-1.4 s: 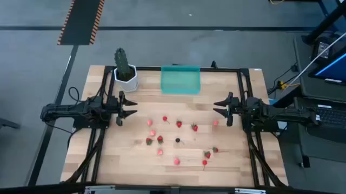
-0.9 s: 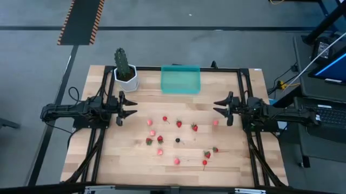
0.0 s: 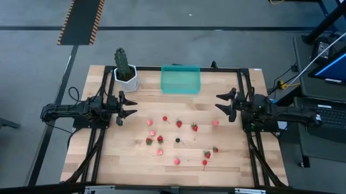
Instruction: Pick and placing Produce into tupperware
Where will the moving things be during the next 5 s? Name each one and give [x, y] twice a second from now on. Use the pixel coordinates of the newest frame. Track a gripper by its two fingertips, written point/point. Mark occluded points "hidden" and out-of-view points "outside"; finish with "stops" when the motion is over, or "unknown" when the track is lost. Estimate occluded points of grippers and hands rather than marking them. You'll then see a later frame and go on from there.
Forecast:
robot's right gripper: [215, 104]/[216, 96] [216, 107]/[220, 101] [217, 112]/[225, 108] [214, 118]/[221, 114] [213, 124]/[220, 120] [212, 125]/[218, 121] [213, 125]/[218, 122] [214, 125]/[217, 123] [213, 124]/[216, 122] [200, 115]/[203, 112] [186, 100]/[188, 97]

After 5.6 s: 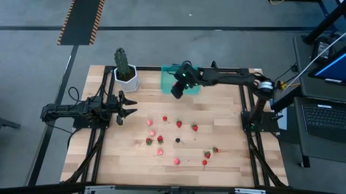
robot's right gripper: [173, 87]/[175, 84] [177, 85]/[179, 82] [186, 79]/[188, 76] [186, 81]/[187, 78] [186, 80]/[188, 78] [186, 80]/[188, 77] [186, 81]/[190, 76] [187, 74]/[191, 69] [196, 86]/[200, 80] [207, 110]/[211, 104] [203, 125]/[207, 119]

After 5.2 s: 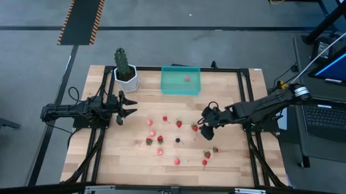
robot's right gripper: [199, 128]/[202, 122] [197, 129]/[201, 123] [195, 132]/[200, 124] [194, 133]/[200, 127] [190, 131]/[197, 125] [192, 131]/[197, 125] [192, 129]/[196, 126] [190, 128]/[193, 124] [179, 111]/[182, 106] [181, 89]/[184, 86] [178, 80]/[180, 77]

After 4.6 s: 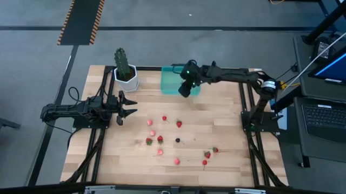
robot's right gripper: [181, 87]/[184, 84] [177, 78]/[179, 75] [178, 82]/[181, 79] [180, 83]/[182, 80] [178, 82]/[181, 79] [176, 80]/[179, 75] [174, 82]/[177, 76] [182, 91]/[185, 85] [185, 109]/[187, 103] [185, 116]/[186, 110] [181, 126]/[181, 116]

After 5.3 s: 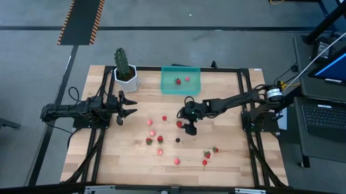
red strawberry: [179, 124] [179, 124] [179, 124] [179, 124] [179, 124] [179, 124] [178, 121] [178, 108] [181, 93] [185, 75] hidden
robot's right gripper: [181, 128]/[181, 119] [179, 127]/[180, 118] [177, 127]/[180, 118] [177, 127]/[180, 118] [178, 127]/[181, 118] [178, 125]/[180, 120] [176, 125]/[178, 120] [178, 110]/[180, 106] [180, 96]/[183, 92] [184, 78]/[187, 75] [184, 78]/[186, 75]

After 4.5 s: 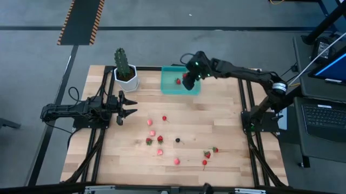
robot's right gripper: [184, 78]/[187, 75] [184, 78]/[186, 75] [183, 82]/[186, 80] [182, 83]/[184, 80] [180, 82]/[182, 78] [180, 81]/[183, 77] [182, 78]/[184, 74] [185, 93]/[187, 88] [189, 103]/[190, 98] [196, 119]/[197, 114] [205, 136]/[206, 131]

